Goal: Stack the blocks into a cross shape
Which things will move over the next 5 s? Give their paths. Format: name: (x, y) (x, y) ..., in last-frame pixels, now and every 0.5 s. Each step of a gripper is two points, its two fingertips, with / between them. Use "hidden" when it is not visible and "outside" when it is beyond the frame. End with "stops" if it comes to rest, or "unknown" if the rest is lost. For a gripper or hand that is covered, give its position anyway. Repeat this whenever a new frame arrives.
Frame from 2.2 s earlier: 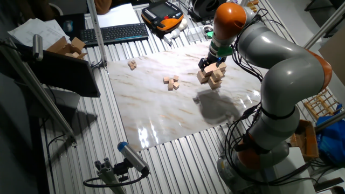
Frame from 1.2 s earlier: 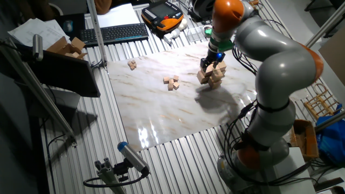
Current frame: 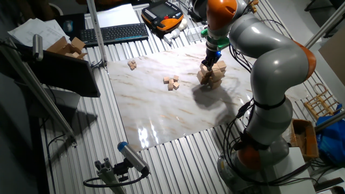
gripper: (208, 70)/(209, 70) (208, 70)/(208, 70) (208, 70)/(208, 70) (208, 70)/(208, 70) (208, 70)/(208, 70) (208, 70)/(208, 70) (208, 70)/(208, 70) (198, 71)/(198, 71) (187, 75)/(187, 75) (178, 79)/(178, 79) (175, 81)/(180, 78)

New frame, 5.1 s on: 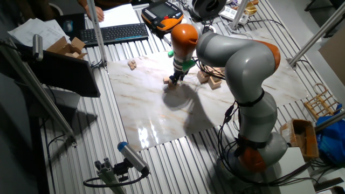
small wooden cube: (176, 86) (176, 86) (176, 86) (176, 86) (176, 86) (176, 86) (176, 86) (176, 86) (177, 84) (183, 78) (192, 71)
gripper: (175, 85)/(180, 81) (174, 87)/(179, 83) (174, 87)/(179, 83) (174, 87)/(179, 83) (174, 88)/(179, 84) (175, 87)/(180, 83) (175, 88)/(180, 84) (175, 87)/(178, 85) (175, 85)/(179, 83) (182, 78)/(185, 77) (191, 72)/(195, 70)

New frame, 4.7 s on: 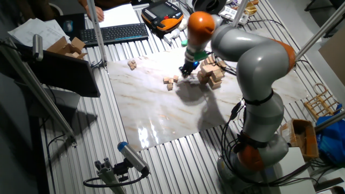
small wooden cube: (186, 75) (196, 69) (201, 65) (199, 65) (203, 61) (209, 60) (211, 61) (214, 61) (215, 62) (216, 64) (216, 65)
gripper: (184, 76)/(188, 75) (194, 70)/(198, 69) (199, 66)/(203, 65) (197, 67)/(201, 65) (200, 64)/(204, 62) (208, 62)/(212, 61) (214, 61)/(218, 59) (214, 63)/(218, 61) (213, 66)/(217, 64) stops

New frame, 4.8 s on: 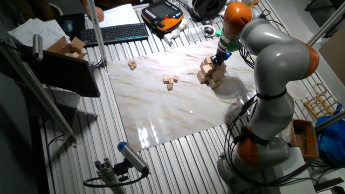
gripper: (214, 67)/(217, 65) (213, 67)/(217, 65) (213, 67)/(217, 66) (213, 67)/(217, 66) (212, 67)/(217, 65) (209, 65)/(216, 63) (203, 64)/(210, 62) (195, 69)/(202, 67) (190, 70)/(198, 69) (190, 70)/(198, 69) (187, 71)/(194, 70)

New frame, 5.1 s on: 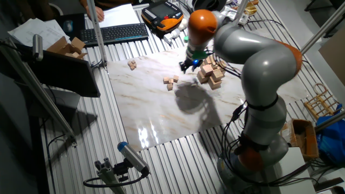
small wooden cube: (170, 87) (170, 87) (170, 87) (170, 87) (170, 87) (170, 87) (170, 87) (170, 87) (172, 85) (178, 81) (188, 76)
gripper: (185, 72)/(192, 71) (176, 78)/(183, 76) (168, 82)/(175, 81) (166, 84)/(174, 83) (166, 86)/(174, 84) (166, 88)/(173, 86) (166, 88)/(173, 86) (168, 87)/(172, 86) (170, 86)/(174, 85) (177, 82)/(181, 81) (186, 76)/(191, 75)

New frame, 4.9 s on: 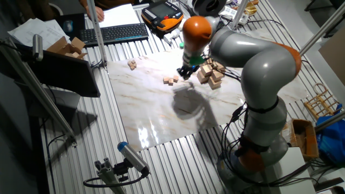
small wooden cube: (186, 77) (197, 72) (204, 71) (205, 71) (205, 70) (204, 70) (210, 68) (216, 67) (217, 68) stops
gripper: (184, 77)/(189, 76) (193, 74)/(198, 72) (201, 72)/(205, 71) (203, 73)/(207, 71) (202, 72)/(206, 71) (202, 72)/(207, 71) (208, 70)/(212, 68) (215, 68)/(219, 66) (215, 69)/(219, 68) stops

